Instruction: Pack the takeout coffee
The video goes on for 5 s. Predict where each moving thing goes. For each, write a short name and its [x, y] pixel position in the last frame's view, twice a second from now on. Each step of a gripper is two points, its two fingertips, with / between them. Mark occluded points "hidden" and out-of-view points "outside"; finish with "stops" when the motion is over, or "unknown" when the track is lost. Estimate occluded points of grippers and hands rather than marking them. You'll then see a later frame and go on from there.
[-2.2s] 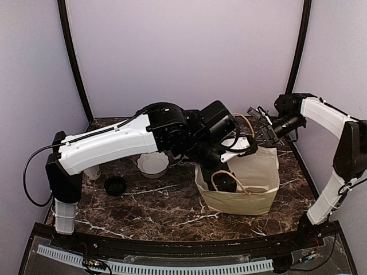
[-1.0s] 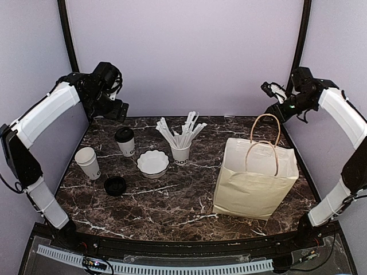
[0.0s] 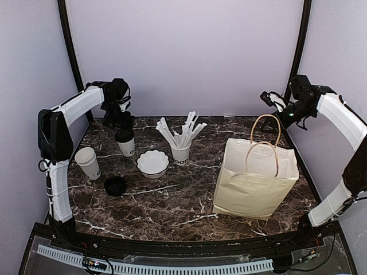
white coffee cup with black lid: [126, 142] [126, 142] [126, 143] [132, 132] [159, 174] [170, 203] [171, 208] stops
robot's left gripper: [114, 129]/[131, 132] [115, 130]/[131, 133] [117, 132]/[131, 135] [117, 121]/[132, 125] [152, 159]/[162, 177] [166, 188]/[174, 206] [165, 188]/[177, 212] [124, 138]/[146, 151] [106, 137]/[130, 145] [105, 142]/[128, 151] [105, 144]/[128, 153]
robot's right gripper: [261, 130]/[270, 125] [261, 130]/[270, 125] [262, 129]/[270, 123] [265, 103]/[274, 96] [237, 96]/[239, 83] [230, 136]/[224, 117] [231, 147]/[223, 126] [207, 176]/[198, 154] [178, 202]/[173, 177] [174, 206]/[169, 181] [173, 213]/[167, 190]

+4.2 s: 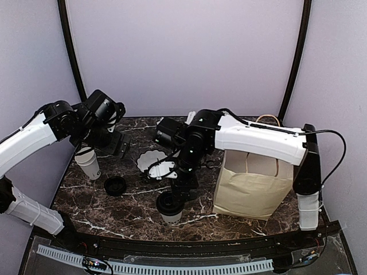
cream paper bag with handles: [256, 177] [256, 177] [256, 177] [256, 177] [256, 177] [256, 177] [256, 177] [256, 177] [256, 177] [256, 177] [247, 172]
white coffee cup with black lid: [171, 209] [171, 209] [171, 209] [171, 209] [171, 209] [171, 209] [176, 148] [215, 115] [262, 90] [266, 88] [260, 85]
robot's left gripper: [105, 140]/[129, 149] [105, 143]/[128, 152] [105, 145]/[128, 154] [105, 146]/[128, 155] [105, 145]/[128, 155] [105, 145]/[128, 154] [108, 126]/[132, 134] [160, 95]/[176, 106] [237, 122]/[249, 137] [255, 124]/[261, 131] [248, 126]/[248, 127]
robot's right gripper: [176, 205]/[172, 180] [173, 210]/[167, 185] [173, 211]/[168, 191] [172, 211]/[168, 192] [172, 211]/[168, 192] [172, 211]/[167, 193] [175, 171]/[173, 150] [239, 83]/[248, 66] [268, 91]/[280, 81] [269, 90]/[282, 80] [266, 84]/[277, 74]

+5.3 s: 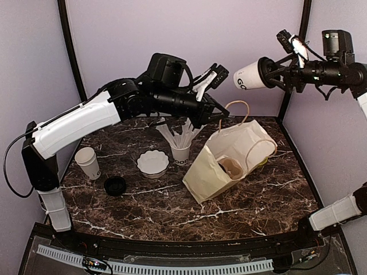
cream paper bag with handles: [228, 160] [212, 160] [209, 159] [206, 160] [205, 162] [207, 165] [206, 167] [208, 187] [208, 187] stops
white coffee cup with black lid: [255, 75] [260, 96] [258, 116] [234, 140] [208, 163] [196, 165] [214, 165] [220, 186] hidden [225, 180] [222, 178]
white coffee cup with black lid: [212, 174] hidden hidden hidden [183, 172] [182, 174] [183, 175] [186, 184] [188, 184] [191, 187] [192, 187]
robot's left gripper: [227, 115]/[228, 115] [224, 119]/[224, 119] [216, 124]/[216, 124] [206, 114]/[207, 115] [198, 111]/[204, 116] [186, 105]/[198, 118] [185, 98]/[199, 114] [169, 86]/[186, 104] [155, 85]/[171, 100] [163, 97]/[177, 113] [167, 103]/[181, 118]
robot's right gripper: [266, 77]/[276, 65] [274, 98]/[279, 81] [273, 120]/[275, 100] [249, 144]/[245, 122] [226, 162]/[216, 137] [208, 165]/[200, 140] [226, 164]/[218, 140] [230, 190]/[220, 166] [231, 192]/[222, 170] [237, 192]/[230, 170] [230, 188]/[225, 167]

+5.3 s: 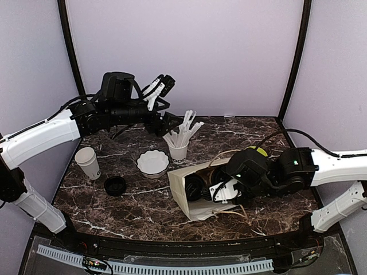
cream paper bag with handles: [210, 188] [210, 189] [210, 188] [209, 183] [205, 168] [203, 162] [202, 162] [202, 163] [202, 164] [206, 167] [210, 169]
white coffee cup with black lid: [192, 186] [193, 188] [192, 186] [191, 182] [188, 176] [186, 173] [186, 176] [188, 178] [190, 180] [194, 181] [197, 181]
robot's left gripper: [169, 106]/[182, 121] [169, 109]/[182, 124] [169, 111]/[182, 126] [169, 112]/[181, 127] [166, 114]/[178, 128] [160, 111]/[174, 125] [159, 110]/[172, 124] [159, 110]/[172, 124] [157, 110]/[171, 123] [158, 106]/[171, 120] [161, 102]/[172, 115]
robot's right gripper: [229, 189]/[224, 168] [227, 189]/[222, 168] [224, 188]/[220, 167] [222, 187]/[218, 167] [216, 179]/[213, 160] [214, 175]/[211, 159] [211, 175]/[210, 159] [209, 179]/[209, 160] [208, 176]/[207, 155] [211, 174]/[209, 157] [210, 170]/[207, 150]

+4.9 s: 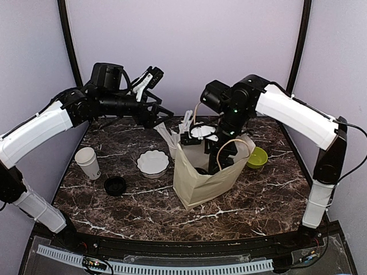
cream paper bag with handles: [210, 170] [207, 164] stops
white paper-wrapped straw: [170, 138] [170, 138] [170, 138] [170, 138] [170, 138] [170, 138] [170, 136] [169, 131] [160, 111] [155, 102] [152, 95]
robot's left gripper: [161, 102]/[172, 115] [167, 97]/[178, 108] [145, 96]/[156, 100] [152, 113]/[162, 115] [160, 114]/[165, 115] [160, 115]/[166, 116] [162, 116]/[164, 117] [163, 107]/[163, 107] [154, 89]/[155, 89] [121, 62]/[122, 62] [121, 68]/[121, 68]
robot's right gripper: [211, 173]/[207, 153] [213, 144]/[211, 122] [245, 104]/[248, 84] [258, 116]/[265, 104] [256, 114]/[263, 102] [256, 114]/[263, 102] [255, 114]/[262, 102] [254, 115]/[261, 104] [253, 112]/[259, 100] [250, 111]/[257, 102] [250, 115]/[258, 106]

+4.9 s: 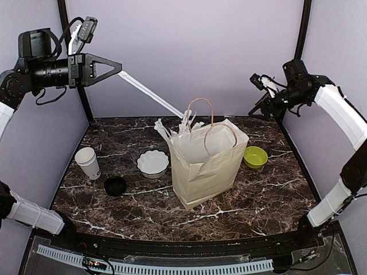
white paper-wrapped straw: [151, 95] [165, 110] [196, 138] [220, 150] hidden hidden hidden hidden hidden hidden hidden
white paper-wrapped straw: [175, 143] [175, 143] [175, 143] [175, 143] [175, 143] [175, 143] [175, 143] [174, 141] [171, 133] [165, 111] [161, 80]
robot's left gripper: [121, 68]/[121, 68] [132, 75]/[132, 75] [192, 117]/[192, 117] [205, 116]/[211, 117] [140, 98]/[150, 99] [158, 121]/[167, 122] [171, 131]/[176, 131] [173, 128]/[174, 128] [167, 113]/[167, 114] [144, 77]/[144, 77] [133, 59]/[133, 59]
robot's right gripper: [250, 115]/[257, 106] [253, 116]/[260, 107] [252, 120]/[260, 110] [251, 124]/[259, 114] [251, 124]/[258, 114] [253, 128]/[261, 119] [252, 128]/[260, 119] [251, 129]/[259, 121] [249, 128]/[257, 120] [248, 125]/[256, 117] [248, 125]/[256, 117]

